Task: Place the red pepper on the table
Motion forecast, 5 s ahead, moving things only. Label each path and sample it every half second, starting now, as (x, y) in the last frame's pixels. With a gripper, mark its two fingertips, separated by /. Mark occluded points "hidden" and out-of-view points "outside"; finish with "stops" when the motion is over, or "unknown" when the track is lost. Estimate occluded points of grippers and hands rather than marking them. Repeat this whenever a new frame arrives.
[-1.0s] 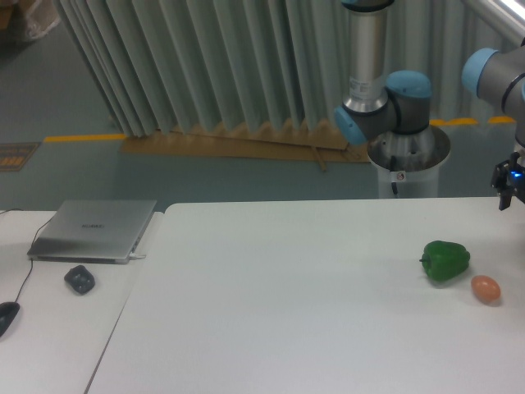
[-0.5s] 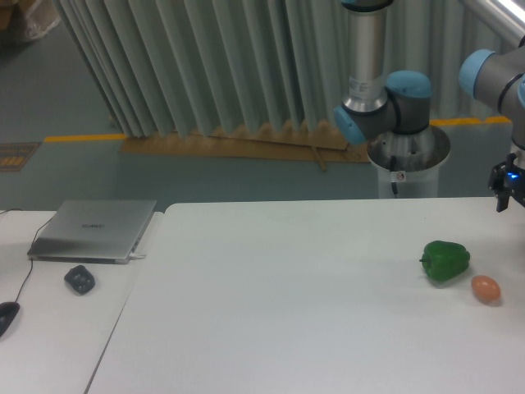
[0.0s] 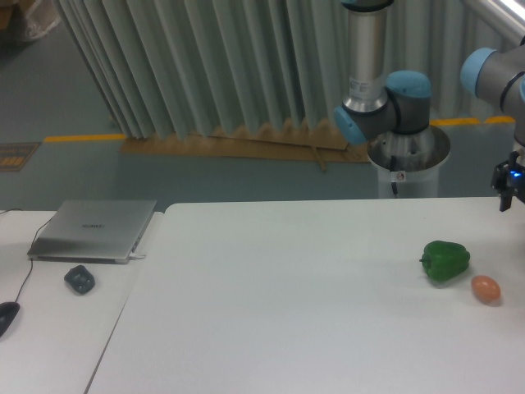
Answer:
gripper: outside/(503, 211) outside outside outside outside outside outside outside outside outside outside

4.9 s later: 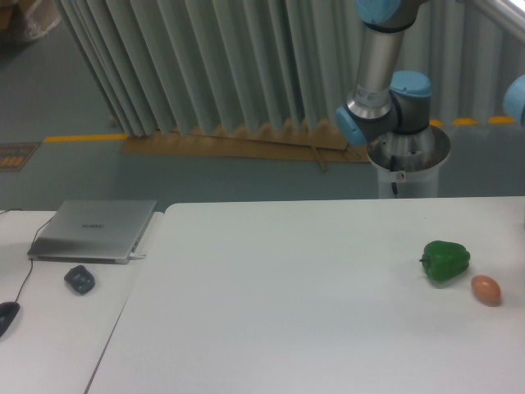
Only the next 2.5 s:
red pepper: hidden (500, 300) (493, 302) (489, 314) (488, 318) (489, 319)
gripper: outside (511, 304)/(490, 295) (500, 308)/(479, 297) (500, 312)/(469, 296) (518, 304)/(471, 281) (485, 263)/(445, 235)

